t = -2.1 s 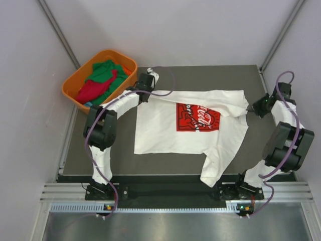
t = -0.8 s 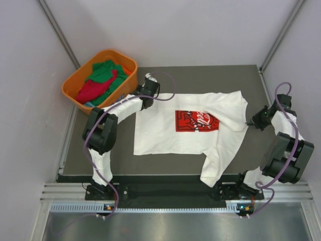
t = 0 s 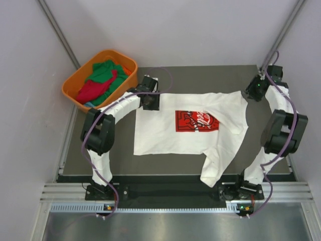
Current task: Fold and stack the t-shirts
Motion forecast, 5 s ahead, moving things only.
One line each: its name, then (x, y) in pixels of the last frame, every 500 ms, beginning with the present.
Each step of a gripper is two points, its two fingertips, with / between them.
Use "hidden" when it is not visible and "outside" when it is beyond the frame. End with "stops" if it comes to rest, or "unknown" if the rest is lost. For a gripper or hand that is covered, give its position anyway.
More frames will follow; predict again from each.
white t-shirt with red print: (194, 129) (194, 129) (194, 129) (194, 129) (194, 129) (194, 129) (194, 129) (194, 129) (197, 125) (200, 122) (200, 122)
robot's left gripper: (153, 109)/(158, 109) (158, 96)/(164, 96) (158, 99)/(163, 99) (157, 99)/(162, 99) (155, 99)/(161, 98) (158, 98)/(165, 97) (153, 91)/(161, 91) (145, 106)/(154, 105) (142, 115)/(150, 115) (145, 115)/(153, 114) (139, 103)/(147, 102)
robot's right gripper: (243, 94)/(248, 98) (239, 92)/(245, 95) (238, 93)/(242, 95) (242, 101)/(242, 101) (249, 104)/(249, 104) (252, 104)/(255, 107) (245, 117)/(248, 121) (244, 125)/(246, 128) (247, 111)/(249, 114) (252, 101)/(254, 104) (247, 95)/(251, 98)

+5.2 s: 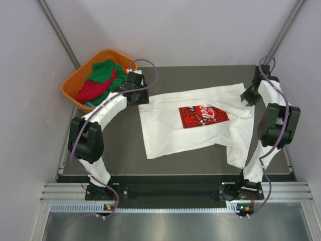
robot's left gripper: (139, 103)/(148, 102) (138, 108)/(147, 109) (140, 112)/(147, 114) (143, 110)/(143, 110) (138, 108)/(144, 111) (143, 106)/(149, 108) (143, 107)/(150, 110) (142, 109)/(147, 112) (140, 108)/(140, 108) (140, 110)/(140, 110) (138, 110)/(144, 113)
robot's right gripper: (243, 102)/(247, 105) (247, 112)/(250, 116) (246, 114)/(251, 118) (250, 115)/(250, 115) (258, 112)/(258, 112) (247, 116)/(251, 122) (244, 114)/(248, 120) (245, 116)/(245, 117) (250, 109)/(250, 109) (256, 104)/(256, 104) (253, 107)/(253, 107)

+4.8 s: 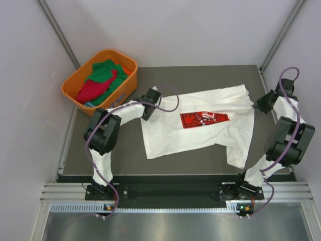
robot's left gripper: (137, 113)/(142, 116) (147, 100)/(151, 101) (147, 106)/(151, 107) (145, 106)/(149, 106) (144, 105)/(149, 106) (143, 102)/(148, 102) (144, 96)/(149, 97) (150, 91)/(159, 91) (157, 122)/(165, 122) (154, 134)/(160, 133) (149, 131)/(155, 130)
robot's right gripper: (254, 107)/(254, 107) (253, 109)/(253, 109) (254, 114)/(254, 115) (246, 87)/(253, 93) (240, 88)/(247, 92) (244, 87)/(244, 87) (245, 81)/(245, 82) (250, 76)/(254, 79) (218, 101)/(221, 100) (223, 108)/(225, 108) (227, 116)/(229, 115)

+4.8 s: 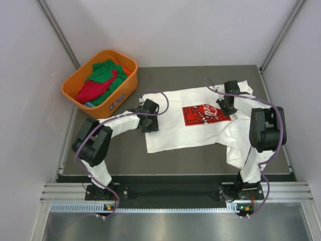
robot's left gripper: (150, 131)/(156, 131) (147, 129)/(153, 128) (144, 126)/(151, 125) (146, 121)/(153, 120) (146, 123)/(153, 122) (146, 123)/(153, 122) (147, 124)/(155, 122) (150, 124)/(157, 123) (152, 120)/(159, 119) (149, 116)/(156, 115) (150, 110)/(157, 110)
robot's right gripper: (226, 115)/(228, 115) (229, 112)/(231, 111) (229, 112)/(231, 111) (229, 114)/(231, 114) (229, 113)/(229, 113) (226, 114)/(226, 114) (223, 120)/(223, 120) (225, 108)/(228, 107) (245, 90)/(252, 91) (245, 89)/(247, 90) (252, 88)/(252, 88)

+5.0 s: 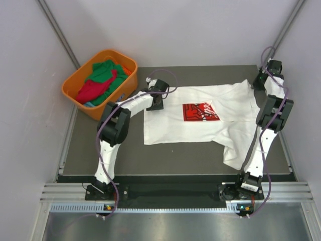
robot's left gripper: (150, 110)/(157, 109) (151, 106)/(158, 105) (155, 106)/(163, 105) (148, 129)/(157, 128) (146, 132)/(154, 131) (141, 131)/(149, 130) (138, 130)/(146, 128) (141, 135)/(149, 133) (141, 139)/(148, 136) (146, 136)/(146, 136) (146, 137)/(146, 137)
robot's right gripper: (252, 88)/(252, 88) (256, 87)/(259, 88) (263, 96)/(265, 99) (246, 143)/(250, 148) (240, 160)/(244, 166) (247, 156)/(247, 156) (258, 152)/(258, 152) (255, 155)/(255, 155) (252, 153)/(252, 153) (254, 152)/(254, 152) (263, 146)/(263, 146)

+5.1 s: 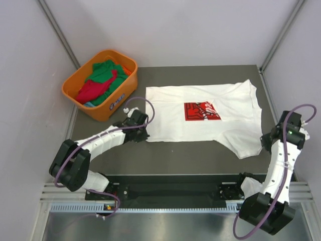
white t-shirt with red print: (207, 115) (207, 116) (205, 112) (204, 108) (204, 107) (203, 106) stops
robot's left gripper: (146, 138)/(146, 138) (145, 137)/(145, 137) (145, 119)/(145, 119) (146, 110)/(146, 110) (144, 110)/(144, 110) (143, 105)/(143, 105) (141, 103)/(141, 103) (142, 102)/(143, 102) (139, 100)/(145, 99) (144, 114)/(150, 113) (146, 121)/(153, 119)
robot's right gripper: (265, 147)/(265, 147) (266, 146)/(266, 146) (262, 120)/(262, 120) (260, 106)/(260, 106) (254, 100)/(254, 100) (253, 96)/(253, 96) (253, 89)/(253, 89) (249, 90)/(249, 90) (246, 86)/(247, 87) (244, 91)/(247, 96) (249, 121)/(251, 128)

